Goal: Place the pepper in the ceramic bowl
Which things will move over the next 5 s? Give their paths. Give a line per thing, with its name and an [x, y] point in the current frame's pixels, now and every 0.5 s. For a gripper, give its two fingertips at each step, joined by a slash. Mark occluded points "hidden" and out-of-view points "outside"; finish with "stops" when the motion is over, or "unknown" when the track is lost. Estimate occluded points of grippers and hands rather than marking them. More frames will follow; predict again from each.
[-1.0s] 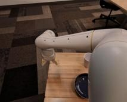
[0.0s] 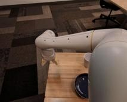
robot's right gripper: [44, 67]/[56, 65] [44, 67]/[56, 65] [44, 67]/[56, 65] [44, 67]/[57, 65] [44, 67]/[57, 65] [52, 65]/[65, 65] [65, 68]/[79, 68] [69, 68]/[83, 68] [83, 70]/[97, 71] [85, 71]/[99, 71] [86, 71]/[100, 72]

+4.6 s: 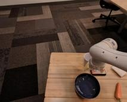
orange pepper: [118, 91] [118, 91] [118, 91] [118, 91] [118, 91] [118, 91] [118, 91] [119, 90] [119, 87] [106, 79] [94, 78]
robot's right gripper: [85, 71]/[99, 71] [89, 71]/[103, 72] [102, 71]/[117, 74] [107, 77]/[122, 79] [110, 83]/[125, 88] [111, 86]/[125, 93] [111, 88]/[125, 95] [113, 91]/[122, 94] [118, 88]/[119, 88] [107, 80]/[108, 80] [93, 80]/[94, 79]

